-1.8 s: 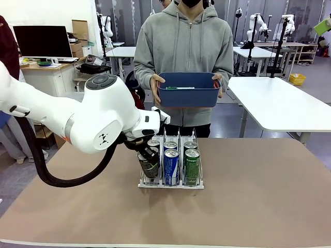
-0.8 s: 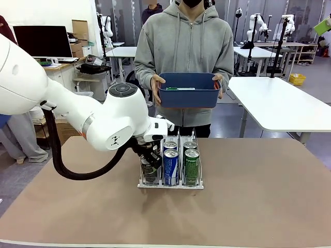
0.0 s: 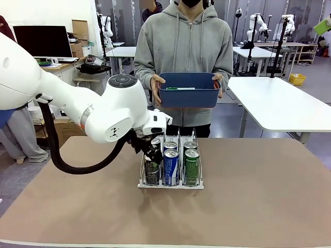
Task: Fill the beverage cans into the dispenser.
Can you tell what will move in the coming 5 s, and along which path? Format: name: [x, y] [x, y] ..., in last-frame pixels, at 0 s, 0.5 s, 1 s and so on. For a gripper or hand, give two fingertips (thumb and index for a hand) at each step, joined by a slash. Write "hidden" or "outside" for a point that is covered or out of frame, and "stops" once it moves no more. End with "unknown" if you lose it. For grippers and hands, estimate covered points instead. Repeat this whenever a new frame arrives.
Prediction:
green Chilsung cider can: [180, 92] [180, 91] [180, 91] [180, 91] [180, 92] [180, 91] [181, 90] [181, 90] [182, 92] [190, 65] [218, 34]
hand on the right: [213, 79]/[219, 97] [213, 78]/[220, 97] [213, 78]/[220, 96] [213, 78]/[220, 97] [213, 78]/[220, 97] [213, 78]/[220, 97] [214, 71]/[219, 73] [195, 85]/[187, 87] [192, 90]/[186, 91] [200, 66]/[192, 71] [221, 42]/[213, 49]
robot's left gripper: [156, 165]/[140, 152] [155, 165]/[139, 152] [155, 166]/[139, 153] [151, 150]/[138, 138] [125, 110]/[116, 100] [119, 75]/[110, 66] [119, 69]/[109, 59] [119, 69]/[109, 59] [114, 56]/[103, 46] stops

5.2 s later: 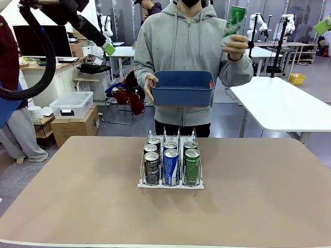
green Chilsung cider can: [233, 26] [245, 50] [251, 60] [253, 62] [255, 64] [256, 65] [256, 65] [257, 65] stops
blue plastic basket: [183, 89] [172, 92] [168, 93] [171, 92] [174, 92] stops
hand on the left: [158, 81]/[153, 101] [147, 84]/[143, 105] [145, 85]/[139, 106] [147, 84]/[141, 105] [151, 83]/[144, 104] stops
hand on the right: [231, 37]/[225, 44] [233, 55]/[239, 65] [235, 63]/[246, 74] [237, 65]/[247, 76] [238, 66]/[249, 78] [239, 68]/[250, 80] stops
robot's right gripper: [327, 27]/[317, 31] [327, 27]/[317, 31] [327, 27]/[317, 31] [327, 27]/[317, 31] [321, 32]/[311, 35] [292, 44]/[281, 47] [279, 46]/[268, 49] [270, 53]/[260, 55] [267, 61]/[258, 61] [266, 62]/[258, 62] [263, 64]/[258, 64]

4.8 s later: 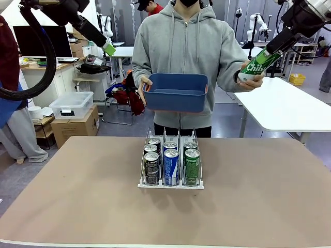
green Chilsung cider can: [260, 65] [259, 65] [257, 67] [257, 69] [258, 69] [258, 70] [258, 70] [259, 77] [262, 85] [253, 101] [237, 122]
blue plastic basket: [175, 92] [175, 92] [175, 92] [174, 92] [175, 92] [171, 92] [172, 93] [177, 93] [184, 91] [187, 91] [188, 91]
hand on the left: [152, 84]/[145, 104] [152, 83]/[145, 104] [152, 83]/[145, 105] [151, 84]/[144, 105] [151, 83]/[145, 105] [147, 83]/[141, 105] [147, 84]/[142, 107] [153, 84]/[148, 105] [159, 83]/[154, 103] [163, 83]/[158, 102] [164, 83]/[158, 102]
hand on the right: [242, 66]/[252, 79] [241, 67]/[252, 79] [240, 68]/[251, 81] [240, 70]/[252, 83] [240, 70]/[252, 83] [241, 71]/[270, 88] [246, 78]/[277, 95] [236, 80]/[255, 98] [221, 81]/[227, 100] [216, 82]/[216, 101] [217, 83]/[217, 101]
robot's right gripper: [267, 62]/[258, 62] [261, 62]/[259, 62] [263, 62]/[257, 62] [261, 64]/[257, 65] [262, 63]/[257, 64] [262, 64]/[257, 65] [262, 64]/[257, 65] [262, 65]/[257, 66] [269, 75]/[258, 75] [263, 97]/[252, 101] [240, 113]/[232, 121]

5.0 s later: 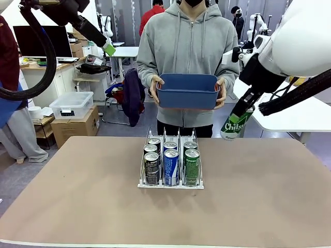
green Chilsung cider can: [237, 122] [227, 126] [224, 131] [220, 136] [209, 147] [204, 156] [202, 165] [200, 169] [198, 165] [196, 162] [192, 162]
green beverage can: [192, 167] [192, 167] [192, 167] [192, 167] [192, 167] [192, 167] [192, 167] [191, 166] [189, 163] [188, 161] [188, 160]
robot's right gripper: [240, 113]/[232, 121] [229, 119]/[225, 129] [230, 120]/[225, 130] [221, 132]/[220, 136] [211, 139]/[207, 151] [205, 153]/[199, 164] [204, 160]/[197, 171] [205, 159]/[197, 169] [204, 153]/[197, 162] [199, 154]/[191, 162] [195, 154]/[188, 163]

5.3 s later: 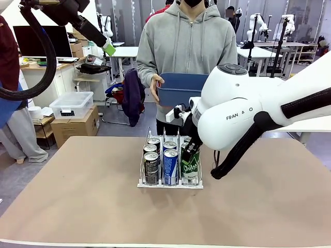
green Chilsung cider can: [190, 162] [189, 160] [190, 160] [191, 164] [192, 160] [194, 155] [192, 161] [191, 167] stops
robot's right gripper: [193, 154]/[185, 163] [189, 151]/[181, 160] [189, 151]/[181, 159] [194, 155]/[185, 163] [193, 152]/[184, 160] [195, 146]/[185, 153] [194, 151]/[185, 157] [193, 158]/[181, 165] [199, 145]/[182, 155] [203, 138]/[188, 148] [208, 137]/[195, 147]

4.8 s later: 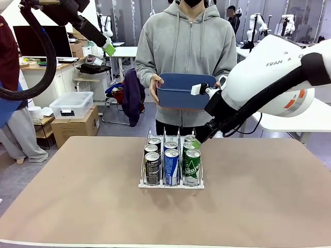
hand on the left: [163, 82]/[158, 102] [164, 82]/[159, 102] [165, 82]/[160, 102] [165, 82]/[159, 101] [164, 81]/[159, 100] [164, 81]/[159, 100] [166, 83]/[161, 99] [172, 89]/[168, 96] [166, 86]/[162, 92] [151, 76]/[147, 87] [136, 66]/[132, 81]
robot's right gripper: [208, 138]/[195, 147] [208, 137]/[194, 147] [220, 106]/[209, 116] [251, 64]/[245, 70] [270, 27]/[262, 31] [270, 25]/[262, 28] stops

